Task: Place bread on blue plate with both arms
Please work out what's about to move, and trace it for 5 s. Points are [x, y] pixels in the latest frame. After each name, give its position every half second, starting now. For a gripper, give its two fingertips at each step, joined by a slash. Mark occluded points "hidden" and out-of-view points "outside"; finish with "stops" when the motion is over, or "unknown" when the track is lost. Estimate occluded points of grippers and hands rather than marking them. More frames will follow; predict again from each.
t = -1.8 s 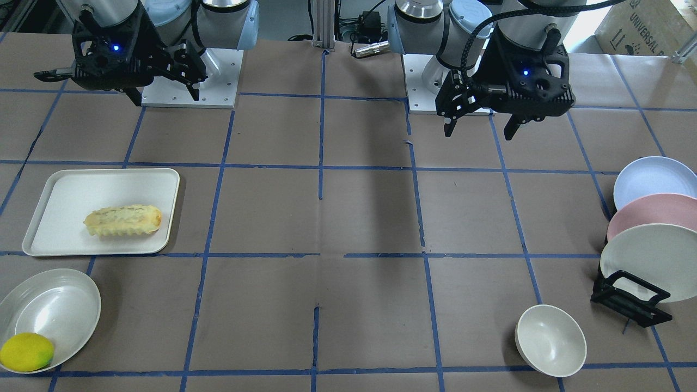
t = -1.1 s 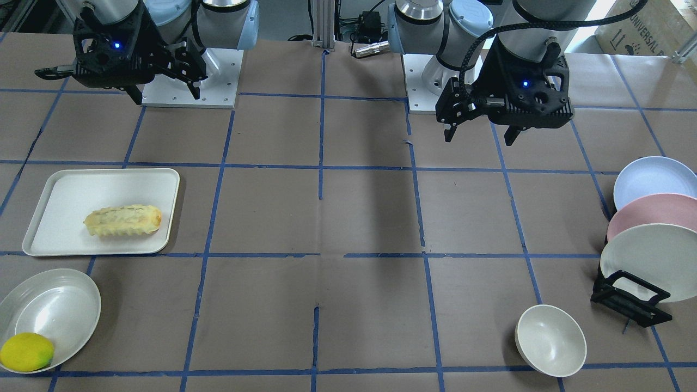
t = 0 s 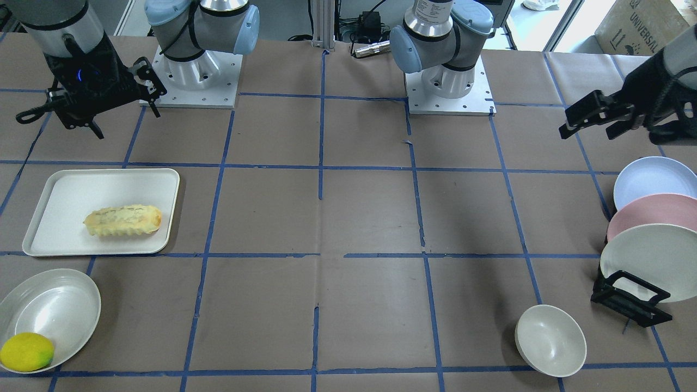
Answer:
long yellow bread: [123, 221] [123, 221] [123, 221] [123, 221] [121, 221] [113, 222] [104, 218] [90, 202] [84, 180] [70, 151] [55, 120]
robot's left gripper: [624, 131]/[584, 129] [679, 121]/[647, 115] outside outside outside outside/[691, 217] outside/[685, 219] [693, 227]/[683, 219] [691, 223]/[685, 218] stops
robot's right gripper: [150, 125]/[101, 145] [145, 148]/[103, 173] [145, 169]/[110, 196] [140, 194]/[112, 223] [142, 204]/[114, 232] [142, 209]/[119, 231] [114, 219]/[108, 224] [96, 201]/[91, 204] [87, 172]/[81, 175] [59, 152]/[52, 155] [70, 111]/[62, 113]

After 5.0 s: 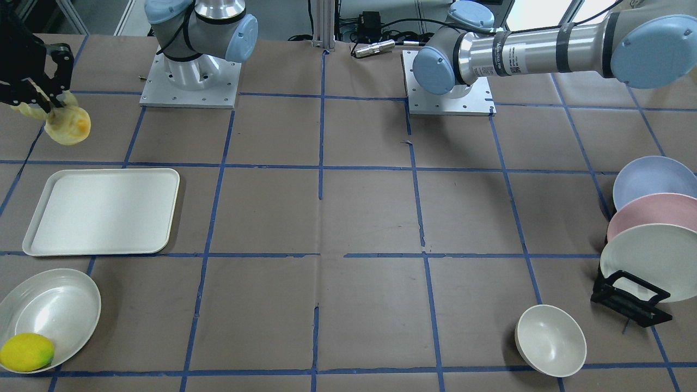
long yellow bread: [54, 119] [64, 116] [74, 113] [88, 107] [102, 101] [106, 99] [96, 103] [86, 106] [87, 114] [106, 128] [133, 146]
blue plate: [657, 189] [656, 187] [656, 183] [663, 158] [669, 133] [639, 129] [553, 157] [466, 185] [396, 213] [351, 241] [316, 262]
robot's left gripper: [688, 222]/[681, 216] [685, 216]/[682, 213] [688, 208]/[686, 207] outside outside outside [582, 164]/[580, 162] [470, 211]/[467, 210] [380, 251]/[377, 251] [357, 264]/[354, 263] [396, 258]/[367, 251]
robot's right gripper: [71, 111]/[63, 113] [82, 108]/[74, 111] [82, 106]/[75, 108] [99, 97]/[92, 99] [117, 93]/[109, 95] [119, 95]/[111, 97] [94, 99]/[87, 101] [86, 101]/[78, 103] [93, 103]/[86, 106] [100, 107]/[94, 109] [134, 136]/[128, 138]

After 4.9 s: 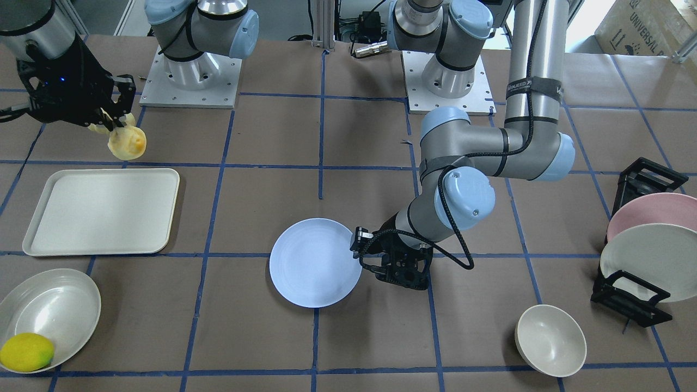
long yellow bread: [120, 138] [176, 171] [232, 204] [283, 235] [316, 255] [330, 260] stops
robot's left gripper: [380, 261]/[357, 255] [455, 227]/[413, 220] [500, 170]/[450, 165] [481, 152]/[428, 147] [481, 154]/[427, 151] [484, 162]/[430, 157] [500, 164]/[445, 153] [507, 165]/[453, 155] stops
robot's right gripper: [123, 128]/[117, 130] [180, 154]/[173, 156] [253, 203]/[247, 204] [308, 239]/[303, 240] [321, 252]/[313, 254] [326, 250]/[291, 258] [308, 244]/[264, 258] [222, 184]/[168, 197] [169, 108]/[114, 116] [179, 101]/[126, 110] [180, 100]/[128, 109]

